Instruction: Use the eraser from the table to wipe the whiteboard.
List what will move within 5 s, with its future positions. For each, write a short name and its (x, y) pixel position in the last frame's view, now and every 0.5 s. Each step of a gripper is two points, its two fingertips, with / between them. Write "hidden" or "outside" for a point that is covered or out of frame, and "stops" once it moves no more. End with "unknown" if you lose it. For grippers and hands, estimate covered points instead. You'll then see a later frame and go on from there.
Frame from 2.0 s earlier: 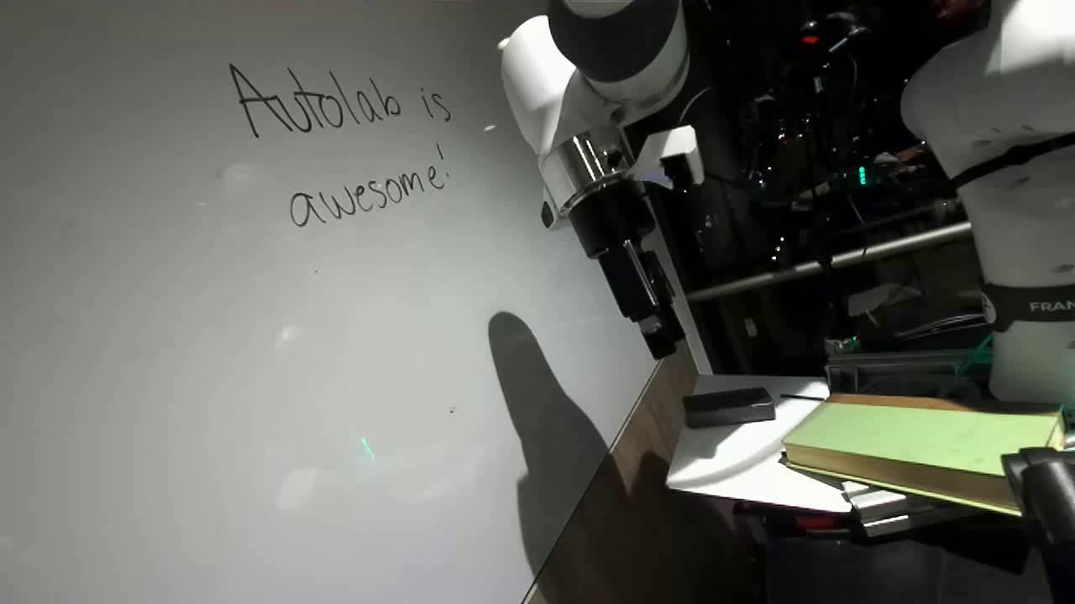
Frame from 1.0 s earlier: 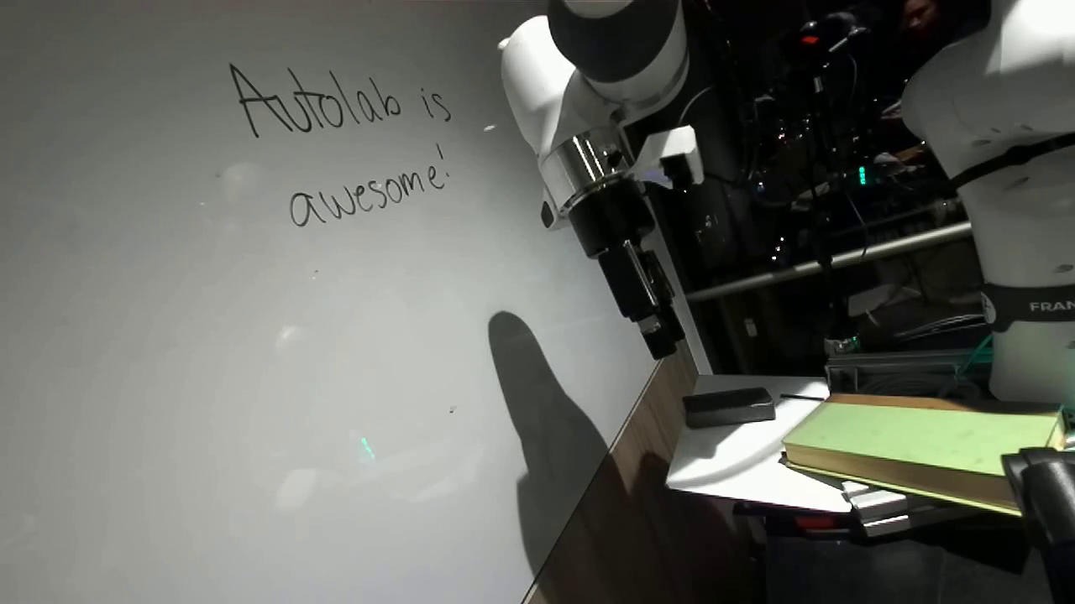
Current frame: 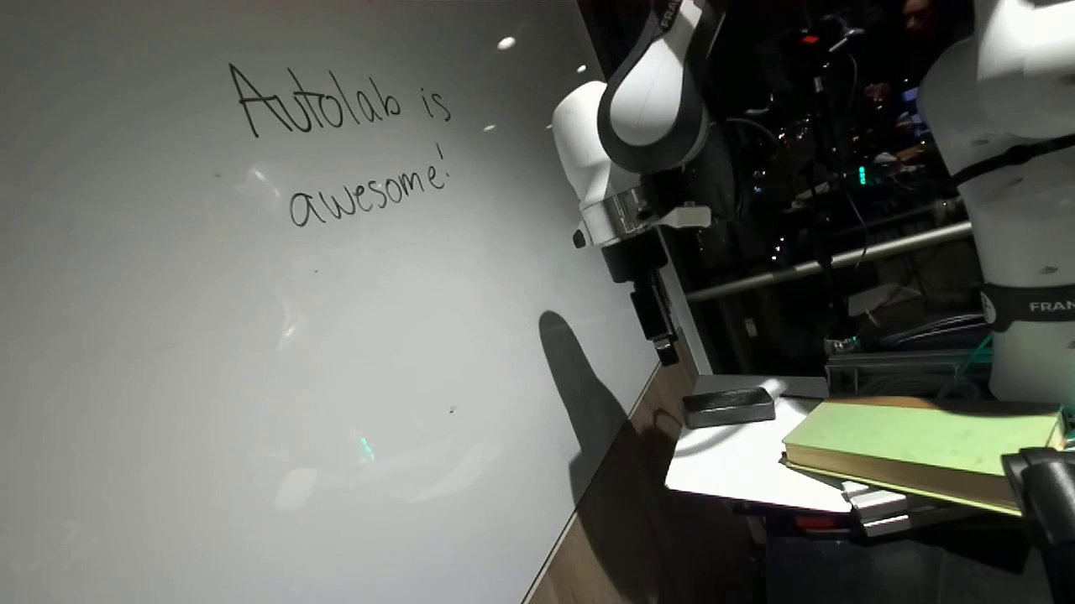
black whiteboard eraser: (729, 406) (729, 406) (729, 406) (729, 406) (720, 402) (653, 372) (586, 342) (485, 240) (452, 193) (424, 150) (349, 148)
gripper: (669, 341)/(670, 362) (698, 359)/(707, 383) (715, 377)/(726, 402) (717, 384)/(734, 410) (717, 392)/(732, 411) (698, 393)/(708, 408) (587, 332)/(583, 345) (493, 229)/(474, 235) (480, 191)/(457, 195) (443, 140)/(415, 139) (372, 146)/(334, 142)

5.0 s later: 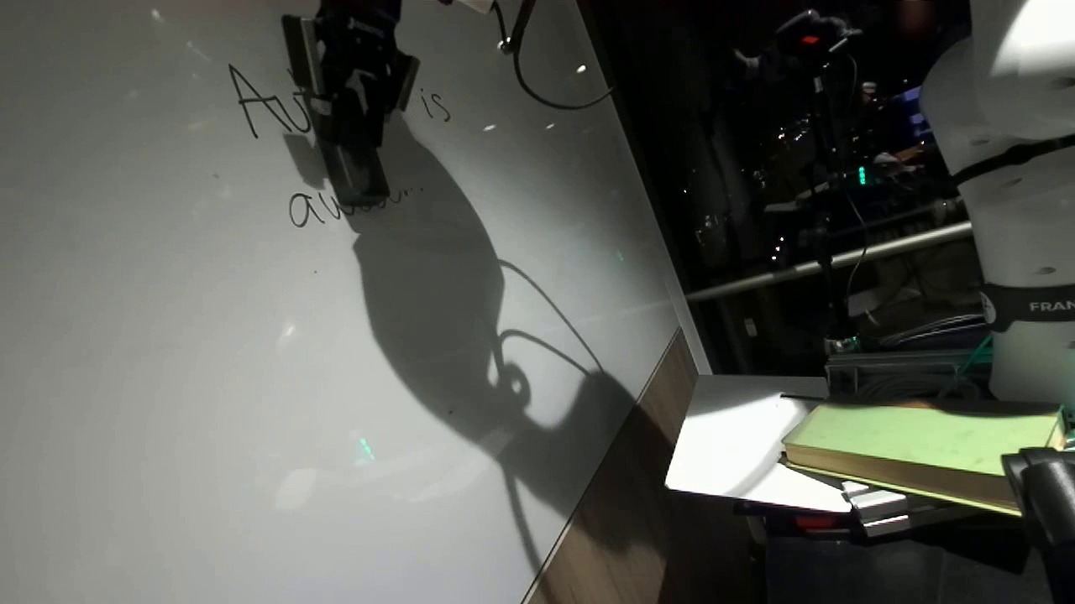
black whiteboard eraser: (349, 148) (226, 199) (212, 218) (294, 220) (380, 218) (426, 208) (454, 192) (473, 161) (475, 121) (436, 77) (403, 60)
gripper: (372, 146)/(334, 142) (246, 196)/(183, 193) (238, 214)/(180, 218) (316, 210)/(276, 218) (395, 207)/(368, 220) (441, 201)/(419, 215) (473, 193)/(452, 207) (494, 166)/(474, 179) (492, 116)/(469, 125) (452, 67)/(424, 71) (418, 54)/(386, 56)

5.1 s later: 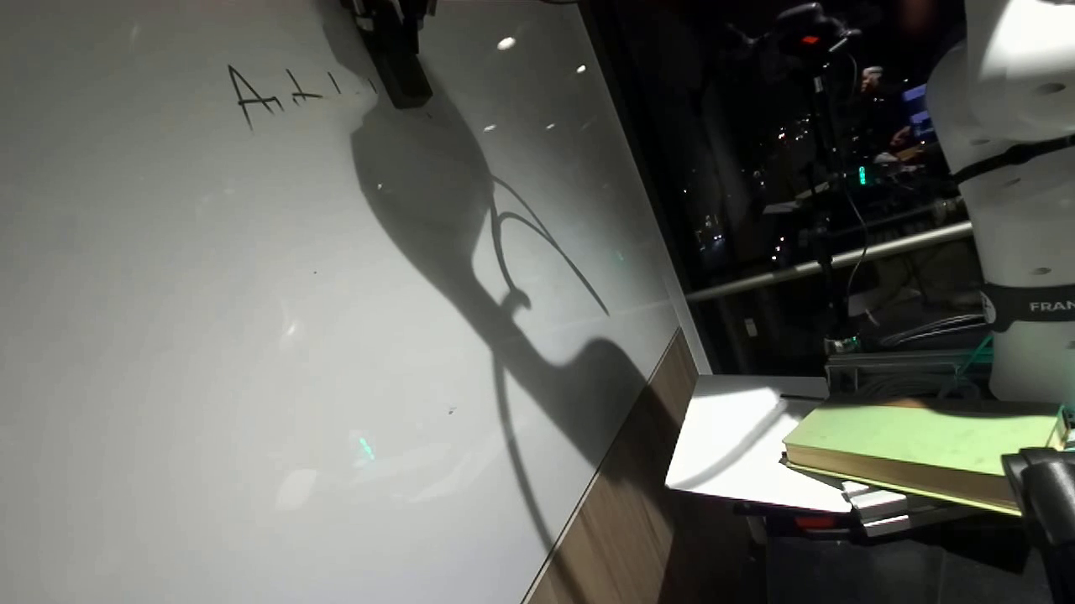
black whiteboard eraser: (395, 57) (370, 53) (265, 69) (91, 131) (87, 148) (202, 116) (287, 109) (380, 137) (465, 154) (498, 167) (437, 144)
gripper: (410, 52)/(378, 53) (399, 51)/(366, 51) (306, 61)/(257, 51) (108, 142)/(6, 126) (101, 164)/outside (235, 115)/(176, 113) (310, 105)/(267, 107) (398, 130)/(367, 139) (478, 147)/(457, 159) (520, 159)/(501, 171) (447, 140)/(423, 149)

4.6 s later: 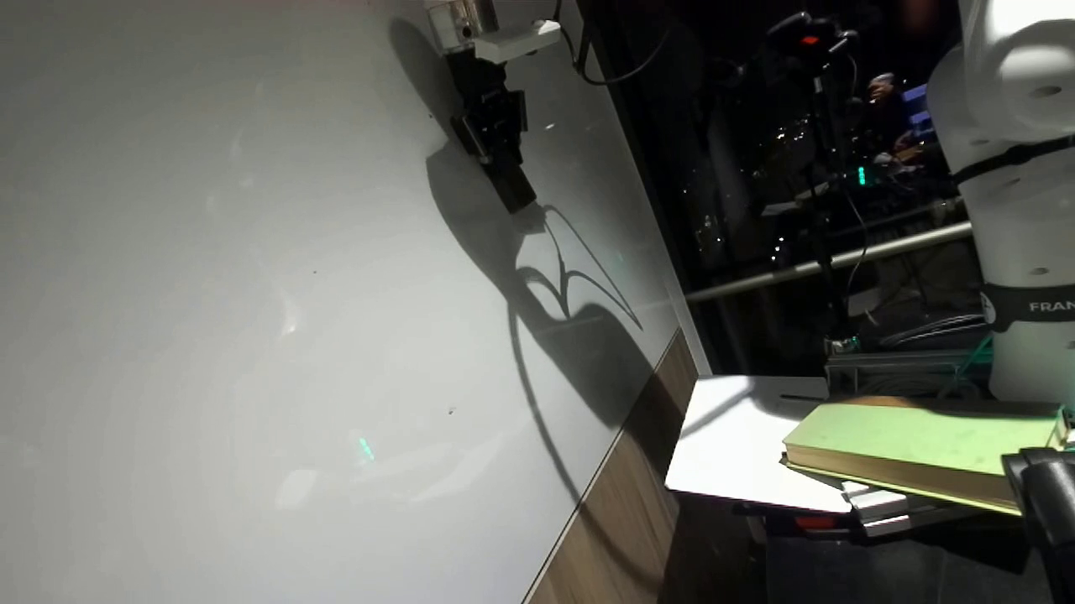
black whiteboard eraser: (502, 169) (420, 138) (429, 135) (444, 135) (459, 141) (477, 208) (547, 297) (640, 362) (723, 385) (740, 398) (741, 399)
gripper: (516, 163)/(497, 175) (433, 129)/(408, 137) (435, 126)/(412, 134) (456, 127)/(436, 137) (471, 134)/(454, 146) (495, 173)/(479, 187) (542, 302)/(528, 323) (651, 348)/(645, 372) (723, 365)/(721, 391) (741, 381)/(740, 407) (739, 381)/(735, 409)

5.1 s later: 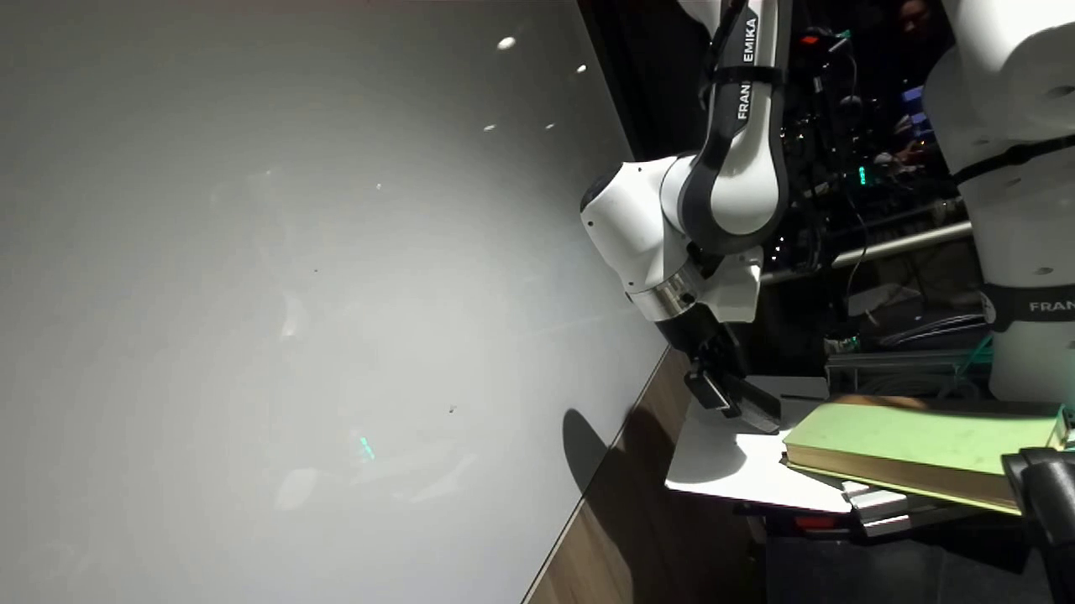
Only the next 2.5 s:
black whiteboard eraser: (741, 399) (744, 423) stops
gripper: (737, 378)/(733, 413) (736, 376)/(730, 420) (691, 364)/(675, 402) (659, 309)/(639, 341) (648, 279)/(625, 307) (648, 279)/(625, 307)

